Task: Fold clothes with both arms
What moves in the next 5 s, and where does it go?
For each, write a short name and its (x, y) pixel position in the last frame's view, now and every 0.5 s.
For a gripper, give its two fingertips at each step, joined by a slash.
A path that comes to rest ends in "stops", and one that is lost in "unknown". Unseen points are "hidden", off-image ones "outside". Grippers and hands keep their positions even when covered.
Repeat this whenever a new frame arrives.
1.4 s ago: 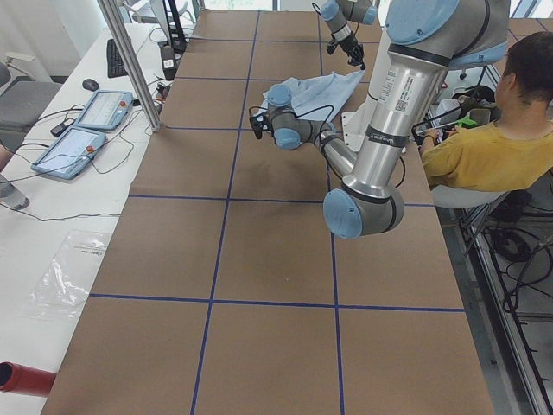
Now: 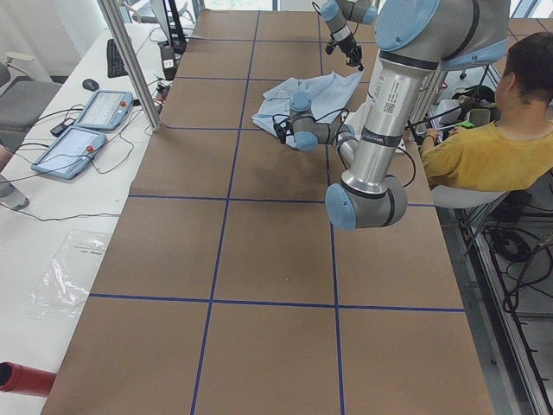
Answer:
light blue shirt: (305, 105) (304, 106) (303, 108) (300, 110) (281, 115) (270, 119) (270, 122) stops
robot's left gripper: (300, 147)/(296, 141) (297, 143)/(297, 143) (285, 141)/(285, 141) (251, 139)/(251, 139) (214, 139)/(214, 139) (206, 141)/(206, 139) (209, 151)/(207, 140) (207, 158)/(204, 145) (212, 160)/(210, 147) (219, 159)/(217, 145) (220, 158)/(217, 145)
robot's right gripper: (362, 71)/(362, 71) (362, 71)/(362, 71) (358, 73)/(361, 68) (348, 75)/(356, 64) (318, 76)/(328, 69) (293, 87)/(304, 82) (292, 103)/(300, 95) (308, 110)/(306, 98) (313, 115)/(307, 101) (315, 118)/(308, 105) (314, 111)/(307, 97)

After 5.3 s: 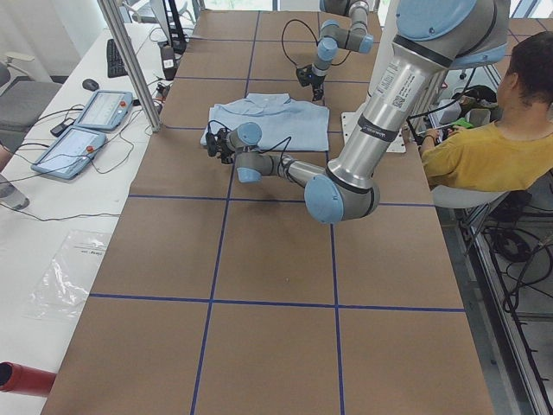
robot's left gripper: (220, 157)/(218, 144) (220, 154)/(218, 141) (227, 156)/(225, 143) (230, 156)/(228, 143) stops
robot's right gripper: (314, 102)/(308, 88) (316, 96)/(310, 82) (308, 101)/(302, 87) (297, 107)/(292, 93) (291, 105)/(287, 90) (294, 89)/(289, 76) (288, 92)/(283, 79) (278, 102)/(274, 88) (274, 110)/(270, 96) stops

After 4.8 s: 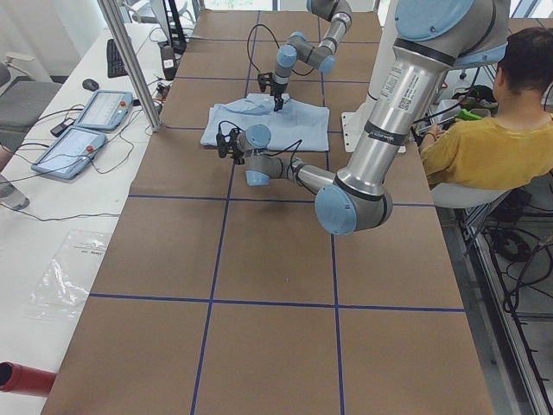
robot's left gripper: (232, 157)/(230, 143) (233, 156)/(231, 142) (233, 153)/(231, 139) (241, 150)/(239, 136) (243, 150)/(240, 136) (242, 150)/(240, 136) (239, 148)/(237, 133) stops
robot's right gripper: (276, 111)/(272, 97) (277, 96)/(272, 83) (281, 88)/(277, 74) (295, 98)/(299, 87) (312, 106)/(324, 100) (318, 110)/(333, 106) (314, 113)/(328, 111) (315, 114)/(329, 112) (316, 114)/(330, 111) stops

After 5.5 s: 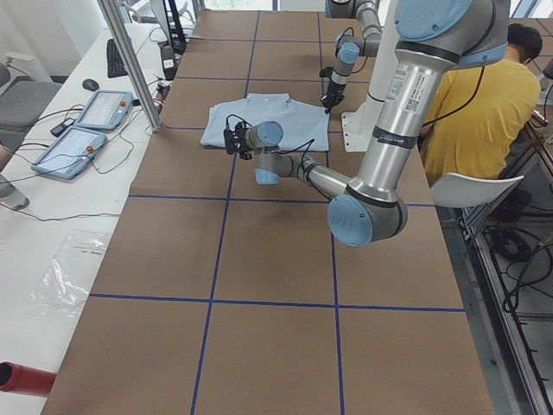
robot's left gripper: (238, 151)/(235, 136) (242, 149)/(239, 135) (276, 151)/(272, 137) (317, 157)/(311, 145) (326, 149)/(320, 139) (326, 148)/(319, 138) (327, 153)/(321, 143) (328, 152)/(322, 143) (329, 153)/(323, 144) (326, 148)/(326, 147) (326, 142)/(326, 142)

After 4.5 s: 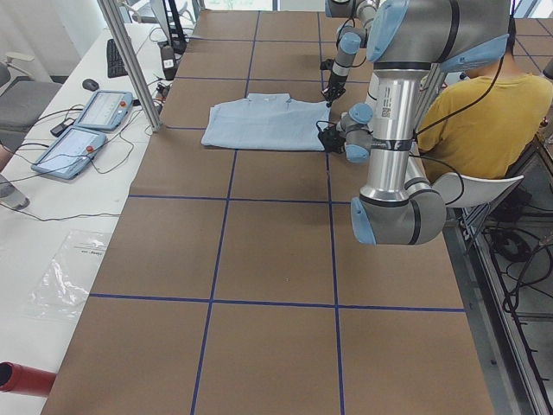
light blue shirt: (267, 124) (265, 122) (264, 121) (256, 121) (247, 121) (241, 121) stops
robot's left gripper: (326, 148)/(326, 148) (326, 143)/(326, 143) (318, 122)/(318, 122) (283, 111)/(283, 111) (247, 115)/(247, 115) (221, 120)/(221, 120) (209, 132)/(209, 132) (205, 137)/(205, 137) (201, 143)/(197, 133) (197, 162)/(195, 142) (184, 206)/(191, 185)
robot's right gripper: (328, 107)/(328, 107) (328, 107)/(328, 107) (319, 93)/(319, 93) (294, 83)/(294, 83) (258, 82)/(258, 82) (223, 90)/(223, 90) (213, 99)/(213, 99) (211, 102)/(211, 102) (205, 97)/(216, 94) (208, 80)/(219, 75) (218, 48)/(222, 41)

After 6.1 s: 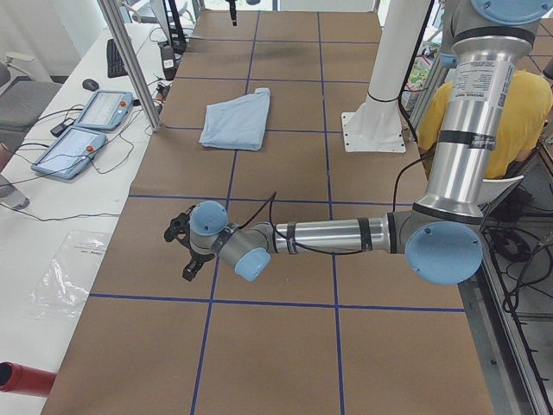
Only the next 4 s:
robot's left gripper: (193, 275)/(210, 252) (195, 275)/(211, 251) (197, 273)/(214, 249) (198, 274)/(214, 249) (197, 272)/(214, 248) (196, 270)/(212, 246) (196, 270)/(213, 246) (204, 282)/(220, 257) (204, 289)/(217, 261)
robot's right gripper: (236, 28)/(236, 20) (242, 32)/(241, 25) (242, 33)/(242, 25) (245, 34)/(244, 27) stops

